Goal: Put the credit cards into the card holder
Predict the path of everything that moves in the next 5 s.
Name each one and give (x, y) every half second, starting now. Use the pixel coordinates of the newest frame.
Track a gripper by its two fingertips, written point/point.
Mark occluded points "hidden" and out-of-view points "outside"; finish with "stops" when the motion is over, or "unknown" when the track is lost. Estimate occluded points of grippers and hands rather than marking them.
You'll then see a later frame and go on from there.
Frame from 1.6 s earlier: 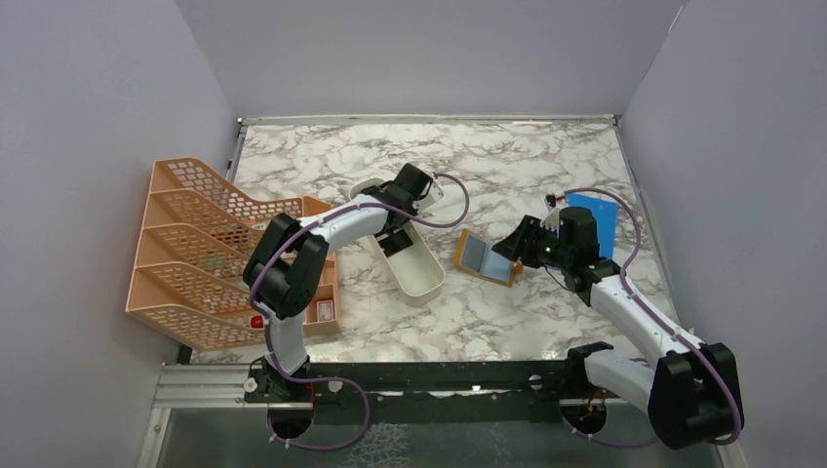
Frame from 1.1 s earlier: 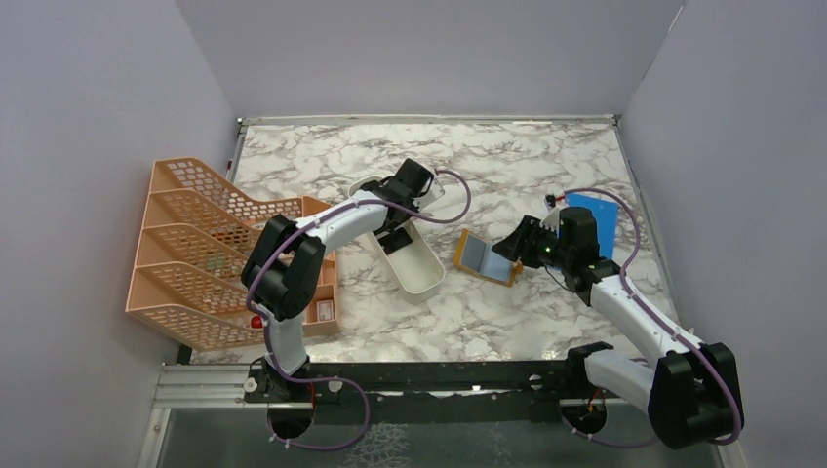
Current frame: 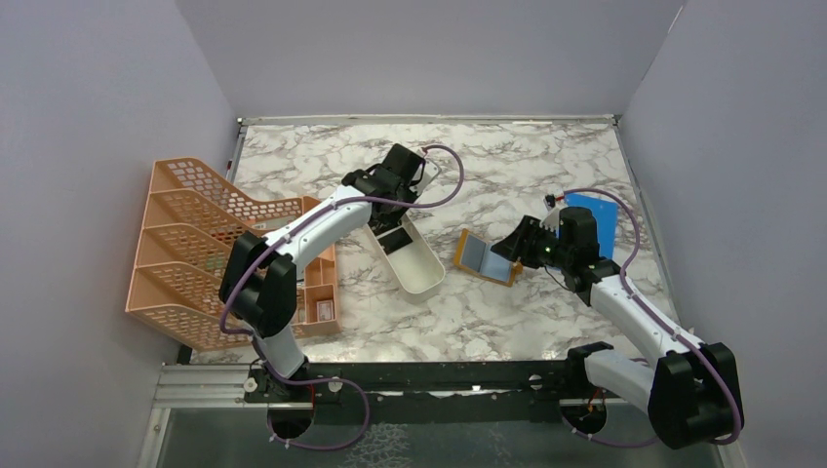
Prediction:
black credit card: (395, 240) (395, 240) (395, 240) (396, 240) (397, 237) (406, 232) (451, 217) (476, 242) (481, 251) stops
robot's left gripper: (391, 213)/(391, 213) (390, 207)/(390, 207) (397, 209)/(397, 209) (392, 220)/(392, 220) (391, 224)/(391, 224) (401, 213)/(401, 213) (453, 222)/(453, 222) (477, 250)/(477, 250) (477, 254)/(477, 254) stops
robot's right gripper: (493, 247)/(505, 251) (494, 246)/(505, 250) (493, 247)/(505, 250) (493, 247)/(504, 251) (493, 247)/(504, 250) (493, 248)/(504, 252) (497, 254)/(509, 258) (502, 264)/(513, 269) (504, 263)/(515, 267) stops

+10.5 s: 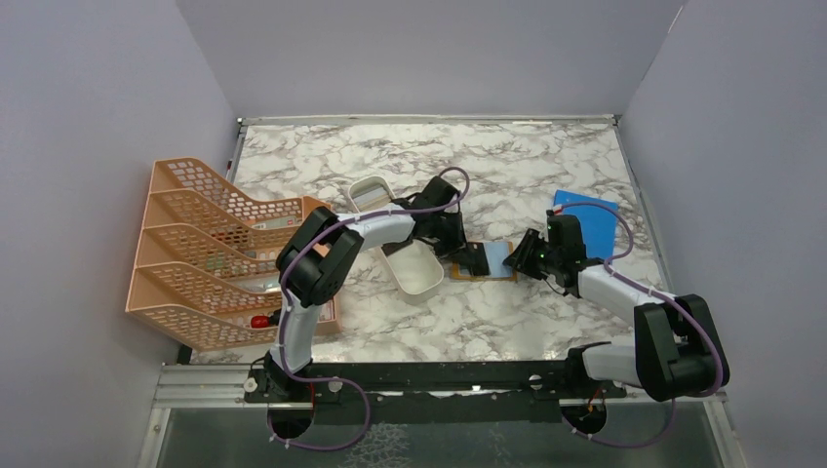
black credit card: (473, 260) (474, 261) (478, 260) (485, 260) (491, 261) (498, 265) (502, 268) stops
robot's left gripper: (473, 262)/(473, 262) (475, 265)/(475, 265) (477, 263)/(478, 263) (483, 261)/(488, 260) (484, 257)/(488, 257) (493, 260)/(495, 260) (493, 266)/(496, 266) stops

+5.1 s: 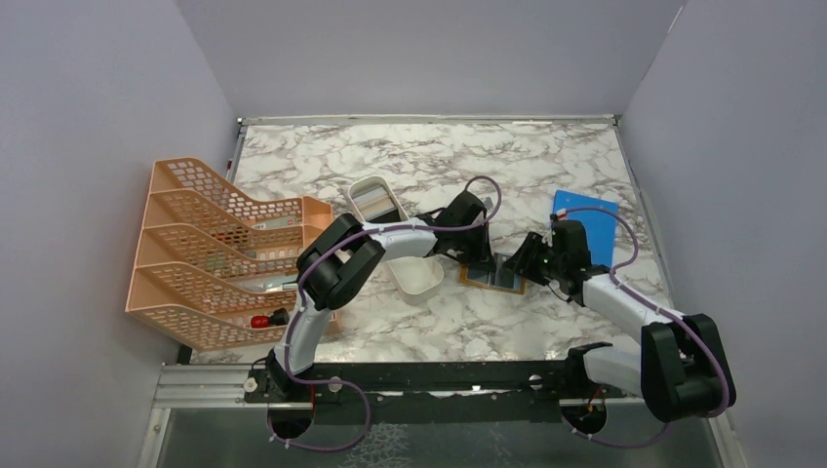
robot's right gripper: (504, 265)/(517, 271) (506, 264)/(518, 270) (507, 264)/(520, 270) (506, 265)/(518, 270) (499, 261)/(510, 266) (496, 260)/(507, 265) (492, 258)/(501, 263) (500, 263)/(511, 269) (499, 264)/(510, 270) (495, 262)/(505, 268) (491, 256)/(500, 261)

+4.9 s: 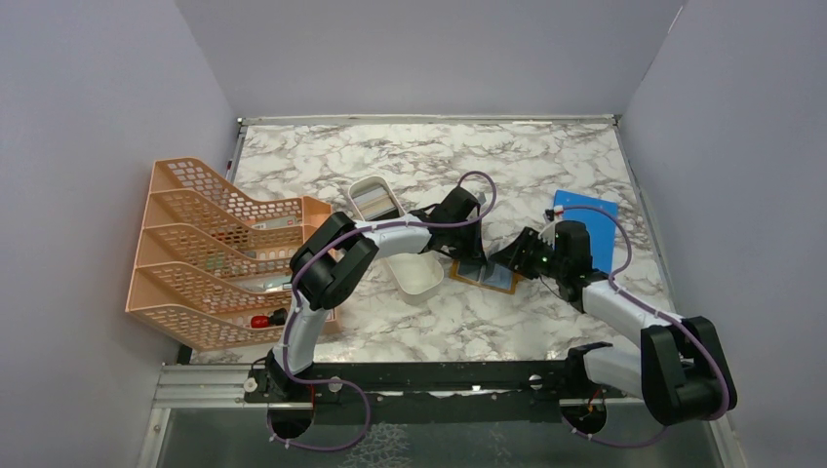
robot's left gripper: (486, 262)/(486, 262) (486, 263)/(486, 263) (484, 260)/(484, 259) (479, 233)/(481, 233) (448, 195)/(451, 195) (401, 187)/(409, 188) (381, 204)/(397, 219) (373, 213)/(387, 231) (371, 206)/(381, 220) (373, 206)/(376, 211) (374, 204)/(374, 205)
robot's right gripper: (491, 257)/(501, 261) (490, 257)/(496, 260) (486, 257)/(494, 261) (483, 252)/(491, 256) (478, 249)/(485, 254) (474, 244)/(482, 248) (482, 253)/(491, 255) stops

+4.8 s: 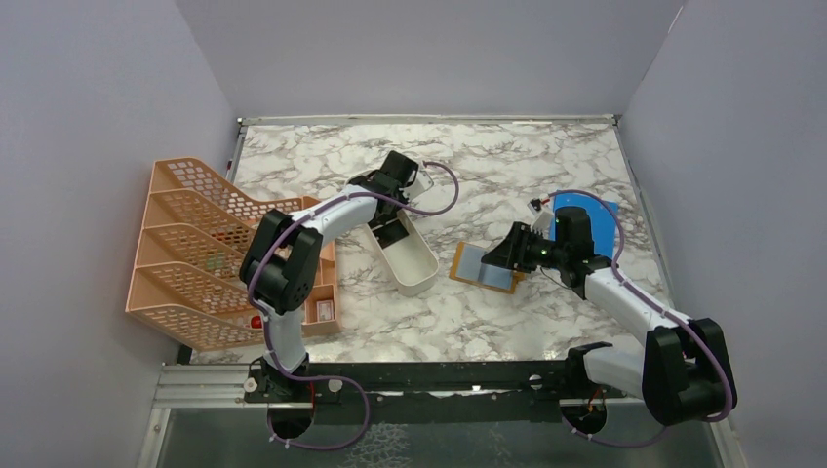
black credit card: (390, 234) (388, 226) (421, 236) (455, 245) (485, 253) (481, 257) (478, 260) (481, 262) stops
robot's left gripper: (373, 205)/(375, 208) (375, 206)/(375, 206) (397, 197)/(397, 197) (448, 231)/(448, 231) (481, 253)/(481, 253) (475, 255)/(475, 255) (474, 260)/(474, 260) (476, 263)/(476, 263) stops
robot's right gripper: (483, 258)/(493, 261) (482, 257)/(492, 260) (483, 259)/(493, 263) (502, 262)/(516, 269) (510, 268)/(521, 273) stops

